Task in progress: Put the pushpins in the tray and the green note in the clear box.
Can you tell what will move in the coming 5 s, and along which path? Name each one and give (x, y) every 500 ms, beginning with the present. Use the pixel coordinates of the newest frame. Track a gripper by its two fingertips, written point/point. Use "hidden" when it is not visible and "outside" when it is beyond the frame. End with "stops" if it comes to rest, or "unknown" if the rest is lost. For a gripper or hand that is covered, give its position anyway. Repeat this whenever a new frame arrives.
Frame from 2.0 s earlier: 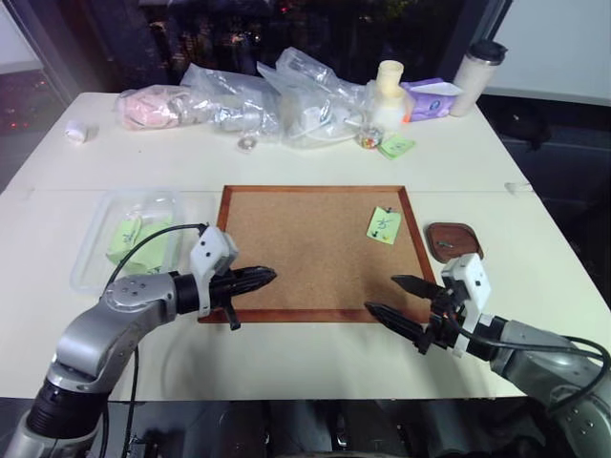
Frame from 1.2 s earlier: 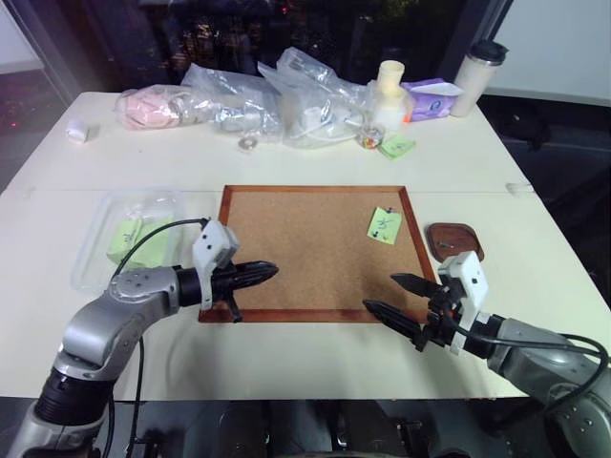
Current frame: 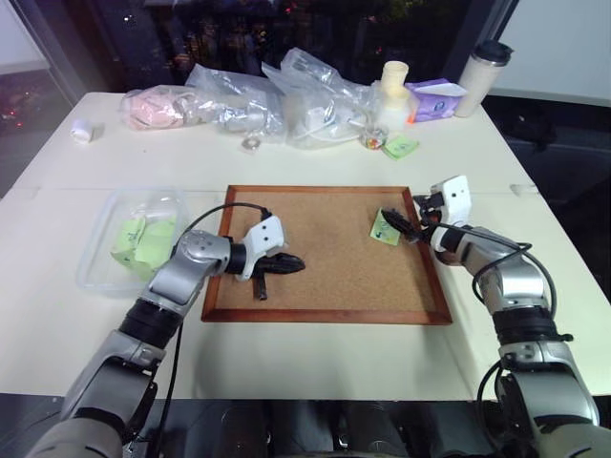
green note: (387, 226) (386, 225) (386, 224) (389, 226) (385, 226) (385, 226) (384, 226) (384, 226) (383, 226) (381, 226) (372, 222)
dark blue pushpin: (392, 210) (391, 210) (393, 206) hidden hidden hidden hidden (461, 242) (460, 242) (458, 241) hidden
right gripper: (382, 211)/(412, 198) (389, 211)/(393, 208) (390, 206)/(394, 203) (421, 195)/(425, 192) (452, 232)/(455, 229) (438, 235)/(478, 231) (427, 221)/(465, 216) (366, 240)/(396, 225) (380, 239)/(385, 236) (381, 237)/(385, 234) (397, 224)/(401, 221)

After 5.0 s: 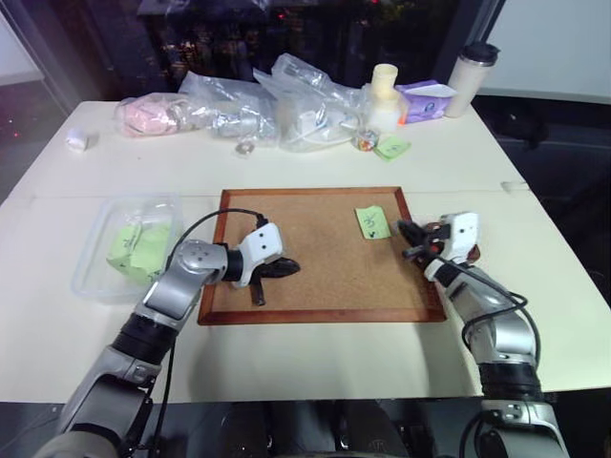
green note: (372, 222) (373, 222) (372, 222) (372, 222) (371, 222) (369, 222) (365, 221) (356, 226) stops
right gripper: (397, 224)/(401, 221) (443, 221)/(447, 219) (453, 236)/(458, 233) (438, 228)/(457, 225) (423, 220)/(456, 216) (381, 229)/(410, 218) (361, 231)/(383, 221) (366, 229)/(376, 225) (368, 230)/(388, 220) (367, 236)/(388, 224) (354, 239)/(376, 227)

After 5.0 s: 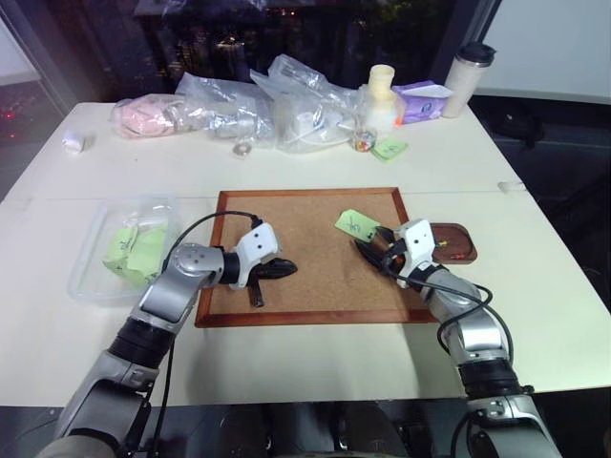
green note: (357, 225) (355, 225) (357, 223) (360, 217) (361, 212) (363, 207) (364, 205) (365, 206) (367, 206) (367, 217) (369, 219)
blue pushpin: (369, 235) (368, 235) (371, 229) (377, 218) (380, 209) (384, 201) (385, 197) (386, 197) (387, 197) hidden hidden
left gripper: (297, 269)/(296, 265) (296, 269)/(295, 265) (295, 269)/(294, 266) (299, 260)/(296, 255) (315, 236)/(307, 227) (331, 212)/(319, 199) (348, 209)/(335, 196) (353, 207)/(343, 197) (359, 204)/(351, 198) (360, 211)/(340, 197) (361, 218)/(339, 202)
right gripper: (354, 239)/(376, 227) (361, 234)/(369, 229) (367, 227)/(371, 224) (374, 216)/(378, 213) (377, 208)/(381, 205) (381, 199)/(384, 196) (382, 196)/(386, 193) (383, 196)/(387, 193) (384, 196)/(388, 193) (398, 201)/(402, 198) (416, 208)/(420, 206)

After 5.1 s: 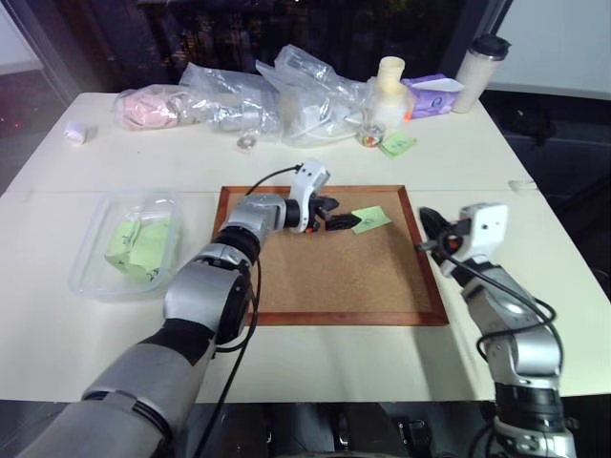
green note: (369, 219) (366, 219) (365, 218) (363, 218) (365, 219) (367, 219) (371, 220) (378, 224) (380, 226) stops
left gripper: (362, 219)/(339, 203) (349, 230)/(336, 203) (339, 244)/(332, 207) (319, 242)/(312, 206) (309, 239)/(297, 205) stops
right gripper: (419, 210)/(424, 207) (440, 229)/(463, 226) (431, 231)/(473, 226) (392, 214)/(431, 203) (328, 219)/(364, 205) (333, 218)/(363, 203) (348, 222)/(367, 212) (351, 218)/(373, 210) (351, 233)/(387, 219) (358, 239)/(391, 219) (365, 235)/(386, 221)

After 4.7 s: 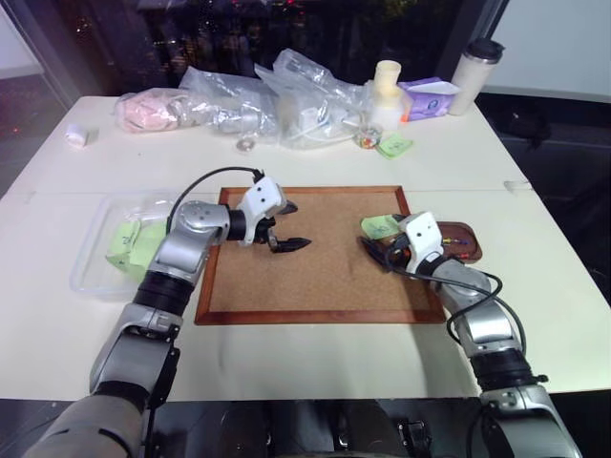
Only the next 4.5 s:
green note: (381, 226) (386, 225) (380, 226) (369, 229) (363, 233) (363, 236) hidden hidden (292, 135) (214, 119)
left gripper: (311, 241)/(298, 210) (313, 239)/(299, 206) (318, 239)/(307, 204) (326, 241)/(321, 203) (338, 249)/(343, 208) (350, 255)/(364, 220) (354, 234)/(357, 230) (332, 197)/(332, 193) (309, 160)/(308, 156) (222, 132)/(221, 128)
right gripper: (360, 237)/(392, 215) (369, 233)/(382, 225) (367, 232)/(372, 229) (358, 232)/(362, 229) (354, 236)/(358, 232) (354, 239)/(358, 236) (353, 240)/(359, 234) (359, 240)/(373, 226) (364, 240)/(388, 219) (343, 266)/(363, 238)

